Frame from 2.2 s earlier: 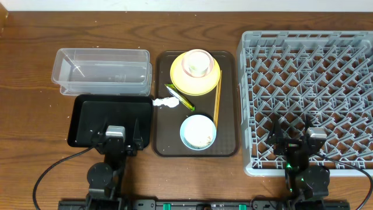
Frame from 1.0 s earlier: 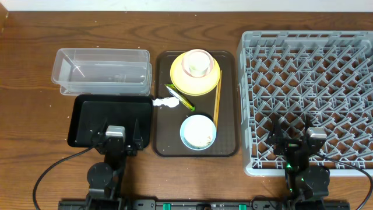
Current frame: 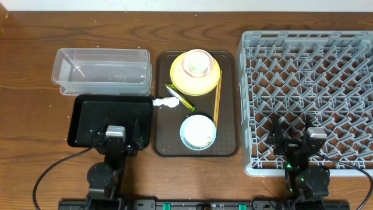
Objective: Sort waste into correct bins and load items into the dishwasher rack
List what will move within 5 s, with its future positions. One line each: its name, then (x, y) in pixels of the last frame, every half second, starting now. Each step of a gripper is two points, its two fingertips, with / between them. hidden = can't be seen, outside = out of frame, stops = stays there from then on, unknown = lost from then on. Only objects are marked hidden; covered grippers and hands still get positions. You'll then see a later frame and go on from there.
wooden chopstick: (219, 100) (219, 100) (219, 100) (219, 100) (219, 100) (219, 100) (219, 101) (220, 102) (222, 104) (231, 90) (256, 84)
robot's right gripper: (275, 117)/(305, 120) (273, 117)/(302, 118) (274, 108)/(306, 109) (231, 74)/(244, 74) (210, 93)/(213, 93) (216, 102)/(220, 102) (218, 100)/(221, 101) (218, 103)/(221, 104) (221, 105)/(221, 105) (230, 89)/(230, 89) (260, 90)/(260, 90)

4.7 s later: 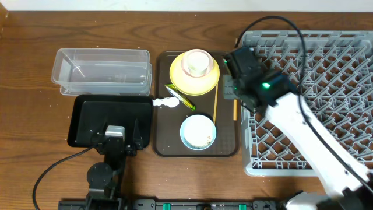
wooden chopstick: (235, 80) (269, 87) (270, 99) (271, 109) (272, 111) stops
wooden chopstick: (216, 100) (216, 100) (216, 100) (216, 100) (216, 100) (216, 100) (216, 100) (216, 100) (225, 103) (258, 85) (271, 93)
robot's right gripper: (237, 84)/(237, 84) (273, 90)/(273, 90) (277, 100)/(277, 100) (270, 102)/(276, 101) (234, 92)/(242, 93) (211, 100)/(218, 100) (212, 104)/(218, 104) (212, 108)/(217, 108) (223, 108)/(223, 108) (257, 81)/(257, 81) (274, 96)/(274, 96)

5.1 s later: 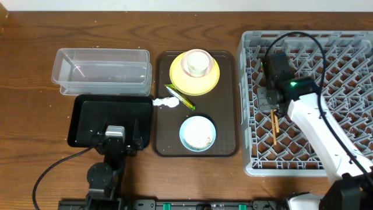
wooden chopstick: (273, 96) (271, 104) (270, 108) stops
robot's right gripper: (273, 98)/(273, 98) (268, 104)/(273, 103) (256, 97)/(262, 96) (219, 100)/(244, 92) (216, 100)/(240, 92) (202, 96)/(214, 90) (190, 123)/(197, 117) (181, 146)/(187, 139) (198, 80)/(211, 74) (188, 55)/(198, 49) (186, 67)/(190, 64)

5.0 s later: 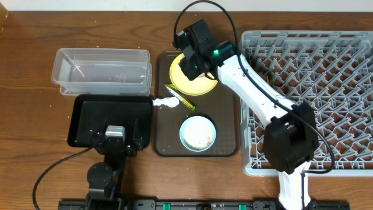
white cup: hidden hidden hidden hidden hidden (199, 47) (235, 40) (245, 42) (241, 43) (242, 54) (242, 53)
robot's right gripper: (186, 67)/(190, 64) (191, 69)/(194, 66) (191, 66)/(194, 64) (192, 71)/(194, 70) (192, 69)/(192, 69) (195, 48)/(195, 48) (237, 40)/(237, 40) (251, 42)/(251, 42) (244, 43)/(244, 43) (247, 52)/(247, 52) (247, 54)/(247, 54)

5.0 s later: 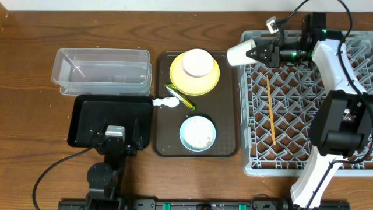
white cup: (242, 53) (247, 54) (252, 55) (254, 59) (254, 63) (254, 67) stops
robot's right gripper: (247, 54)/(247, 54) (245, 59)/(245, 59) (256, 66)/(256, 66) (260, 70)/(261, 70) (268, 73)/(270, 73) (272, 56)/(276, 55) (211, 66)/(218, 60) (188, 78)/(193, 72) (188, 80)/(191, 76) stops

